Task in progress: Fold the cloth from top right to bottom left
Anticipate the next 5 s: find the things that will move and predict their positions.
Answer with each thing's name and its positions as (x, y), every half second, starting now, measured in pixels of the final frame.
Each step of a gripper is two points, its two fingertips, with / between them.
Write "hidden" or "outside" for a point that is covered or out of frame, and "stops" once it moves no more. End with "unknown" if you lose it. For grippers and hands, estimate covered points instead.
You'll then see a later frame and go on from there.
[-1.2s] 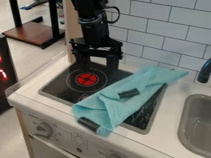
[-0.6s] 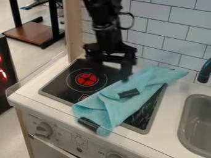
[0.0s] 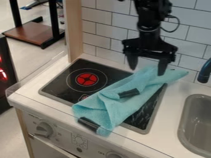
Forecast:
light blue cloth: (126, 96) (126, 96) (126, 96) (126, 96) (126, 97) (126, 97) (126, 96) (124, 94) (118, 96) (111, 98) (107, 99)
black robot gripper: (133, 70)/(160, 75) (150, 68)/(176, 73) (162, 73)/(187, 78) (163, 80)/(184, 85) (164, 81)/(180, 87) (168, 78)/(179, 81) (173, 75)/(179, 76) (159, 62)/(166, 64) (125, 62)/(132, 63) (101, 86)/(108, 87) (85, 99)/(95, 101)

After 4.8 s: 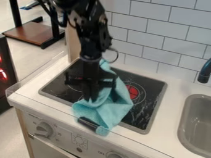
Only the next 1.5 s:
light blue cloth: (106, 99) (108, 100) (110, 100) (111, 100)
black robot gripper: (87, 101)/(94, 102) (82, 98)/(97, 99) (78, 95)/(100, 97) (74, 92)/(102, 96)

